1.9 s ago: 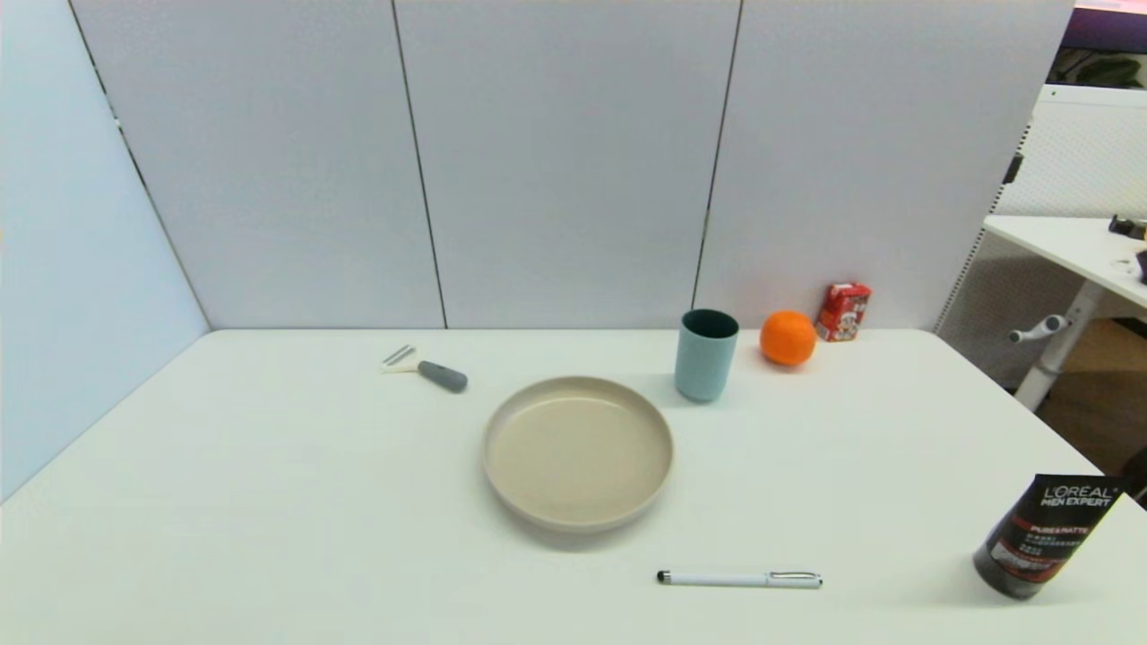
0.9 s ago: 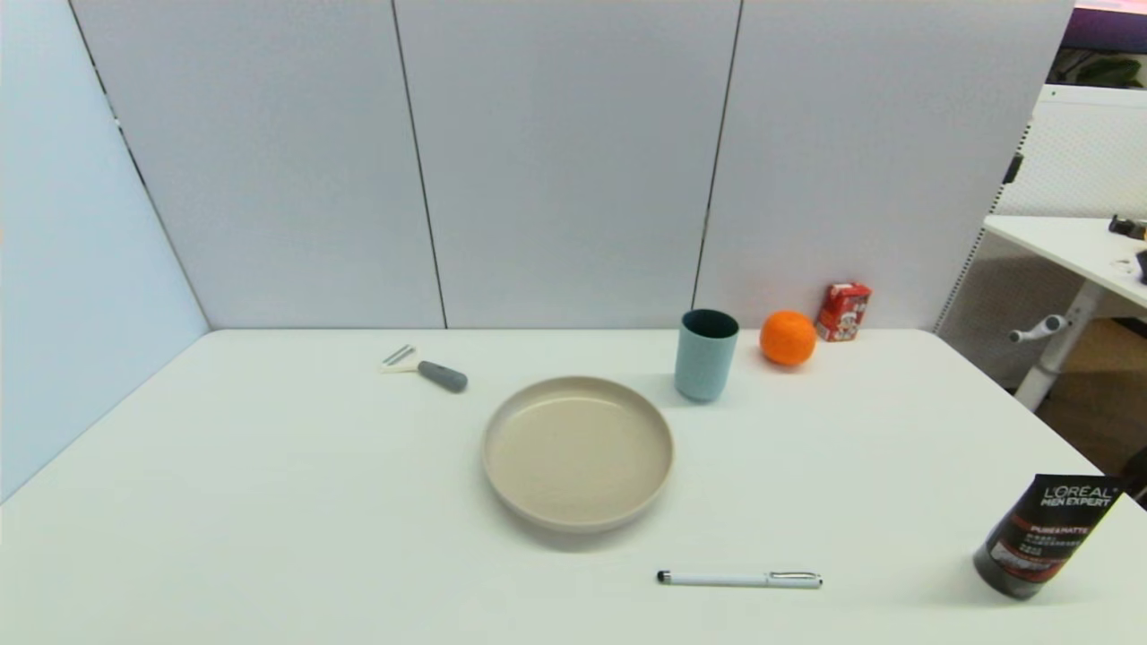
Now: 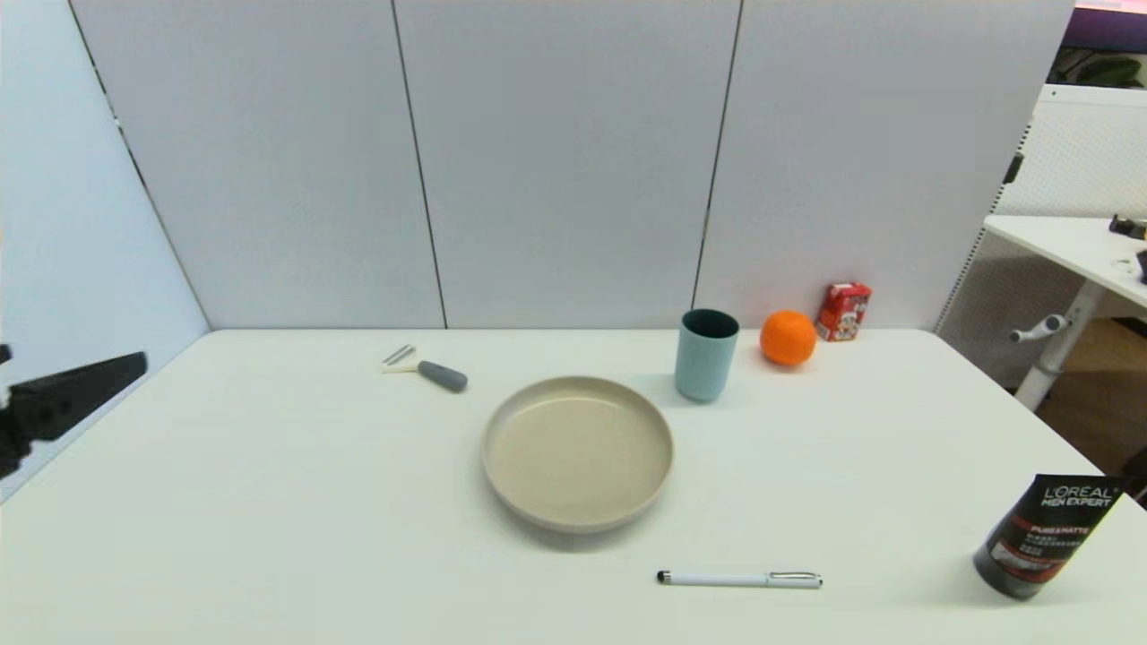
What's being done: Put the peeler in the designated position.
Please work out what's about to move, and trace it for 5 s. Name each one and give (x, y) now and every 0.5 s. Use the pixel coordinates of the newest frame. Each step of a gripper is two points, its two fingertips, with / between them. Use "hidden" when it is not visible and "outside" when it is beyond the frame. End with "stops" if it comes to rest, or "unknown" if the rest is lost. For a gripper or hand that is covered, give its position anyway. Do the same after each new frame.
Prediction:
robot's left gripper: outside/(139, 362) (282, 306)/(378, 312) (369, 306)/(457, 309) (395, 358)/(475, 357) (401, 359)/(478, 352) (407, 356)/(479, 343) (405, 367)/(474, 352) (409, 370)/(476, 354) stops

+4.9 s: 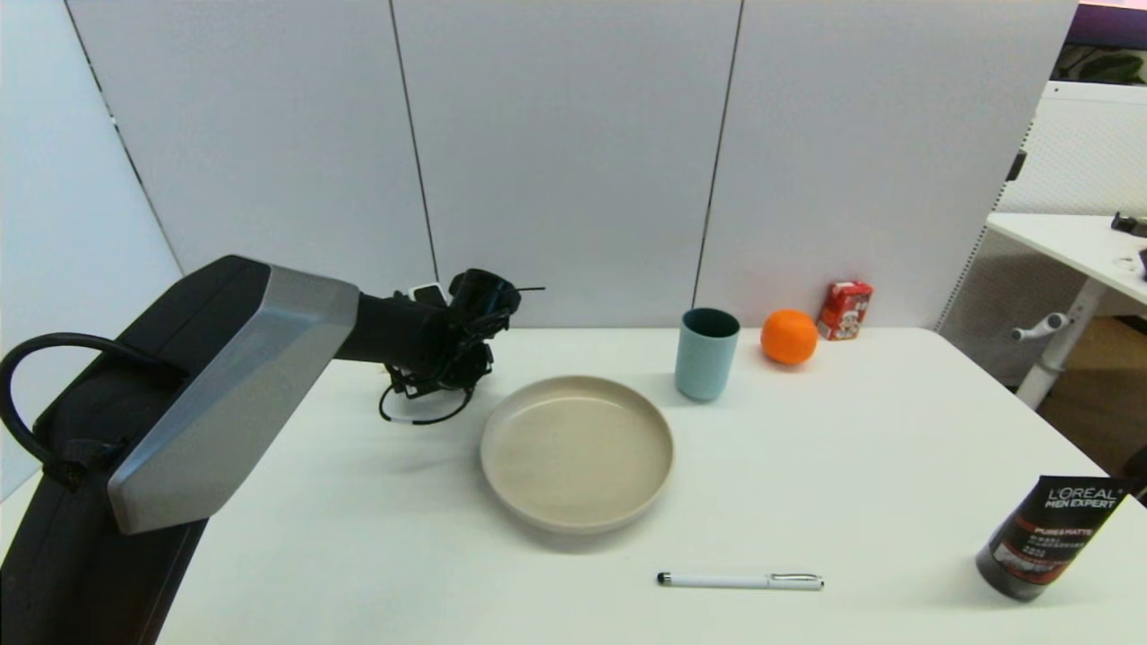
white peeler with gray handle: hidden hidden (436, 369) (432, 365) (422, 347) (407, 328) (388, 347) (401, 363) (475, 394) (541, 473) (567, 529)
robot's left gripper: (411, 377)/(477, 359) (420, 375)/(471, 360) (444, 369)/(454, 366) (439, 369)/(451, 366) (415, 358)/(427, 355) (409, 329)/(424, 324) (400, 356)/(419, 354) (388, 368)/(403, 376) (462, 384)/(470, 398) (530, 488)/(534, 506) (561, 547)/(562, 567)

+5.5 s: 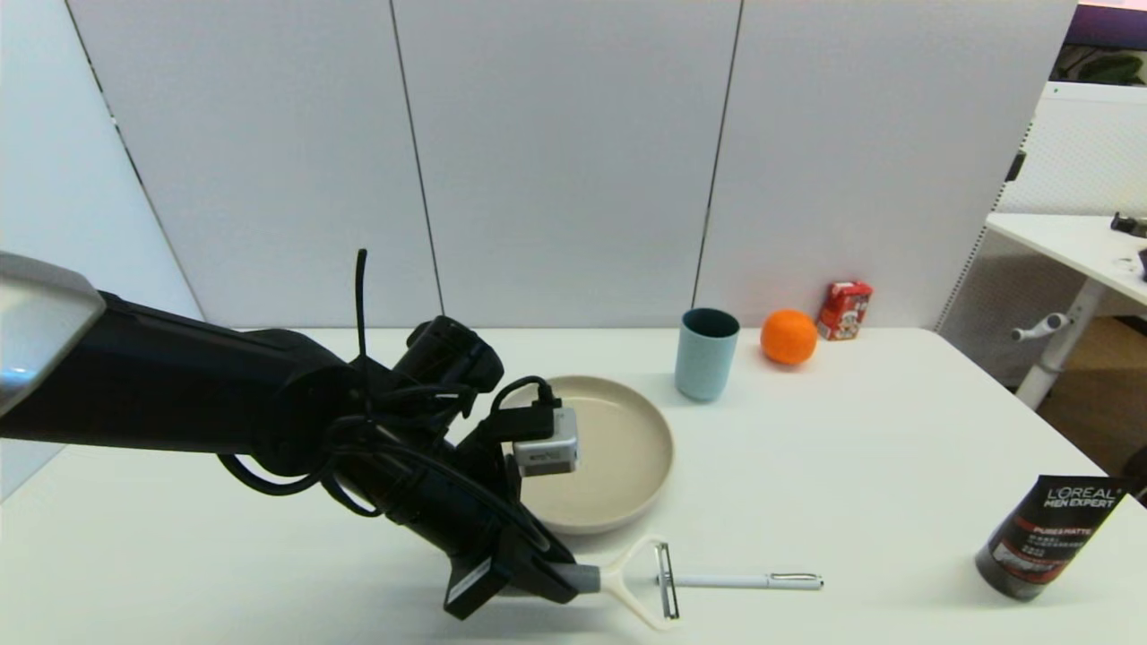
robot's left gripper: (581, 582)/(582, 602) (588, 582)/(590, 601) (587, 580)/(589, 599) (585, 564)/(588, 599) (581, 535)/(588, 618) (549, 493)/(560, 616) (312, 426)/(350, 554) outside/(75, 630) outside outside outside

